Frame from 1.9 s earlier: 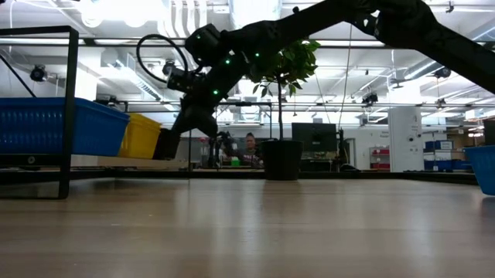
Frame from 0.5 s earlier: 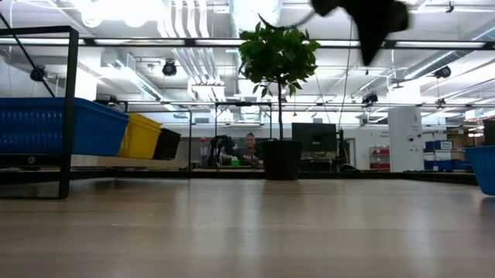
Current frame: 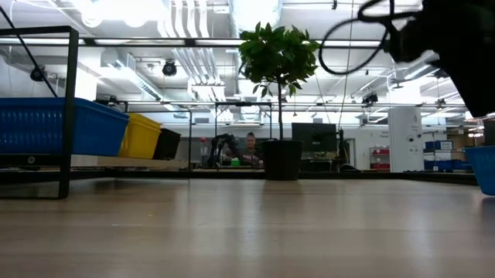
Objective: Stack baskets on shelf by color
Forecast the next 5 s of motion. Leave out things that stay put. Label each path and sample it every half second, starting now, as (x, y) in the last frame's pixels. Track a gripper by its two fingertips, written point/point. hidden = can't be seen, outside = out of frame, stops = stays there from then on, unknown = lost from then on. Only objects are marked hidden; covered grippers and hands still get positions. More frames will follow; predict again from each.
blue slotted plastic basket: (484, 170) (484, 170) (438, 160) (318, 160) (268, 168) (263, 170) (263, 170) (263, 170) (263, 170) (263, 169) (255, 122)
robot's left gripper: outside outside outside outside outside outside (223, 15)/(218, 8) (266, 112)/(262, 111) (271, 158)/(265, 162) (273, 167)/(270, 169) (269, 137)/(269, 137)
robot's right gripper: (487, 116)/outside outside (428, 162)/(428, 162) (267, 146)/(268, 146) (227, 148)/(228, 148) (259, 86)/(260, 90) (304, 52)/(301, 60) (324, 15)/(318, 27) (328, 25)/(321, 36) stops

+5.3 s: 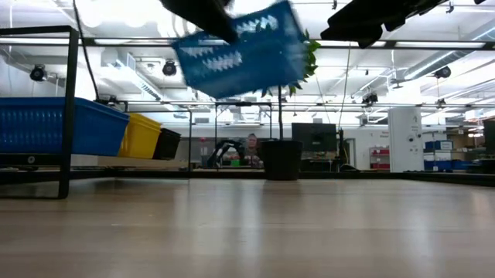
blue slotted plastic basket: (242, 53) (128, 32) (82, 59) (73, 75) (66, 76) (62, 80) (60, 85) (57, 87) (55, 89) (55, 93) (55, 102)
robot's left gripper: (245, 45)/(245, 45) (122, 20)/(122, 20) (71, 36)/(71, 36) (59, 59)/(59, 59) (53, 58)/(53, 58) (49, 64)/(49, 64) (49, 68)/(49, 68) (52, 69)/(44, 67) (50, 55)/(42, 51) (53, 62)/(52, 62) (51, 72)/(47, 71)

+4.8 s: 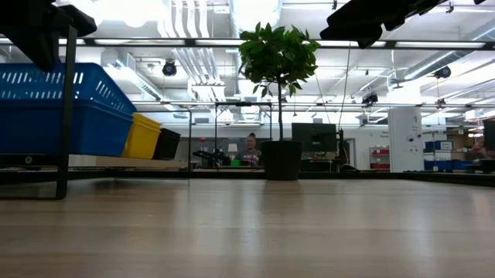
blue slotted plastic basket: (56, 99) (54, 108) (54, 122) stops
robot's left gripper: (50, 69)/(50, 69) (51, 71)/(41, 68) (65, 68)/(59, 67) (112, 10)/(112, 10) (120, 17)/(120, 17) (103, 32)/(103, 32) (110, 43)/(110, 43) (112, 66)/(112, 66) stops
robot's right gripper: (327, 25)/(321, 37) (327, 25)/(321, 37) (327, 26)/(320, 37) (325, 29)/(317, 33) (345, 43)/(343, 43) (370, 46)/(368, 46) (386, 34)/(385, 34) (381, 44)/(380, 45) (379, 49)/(378, 50) stops

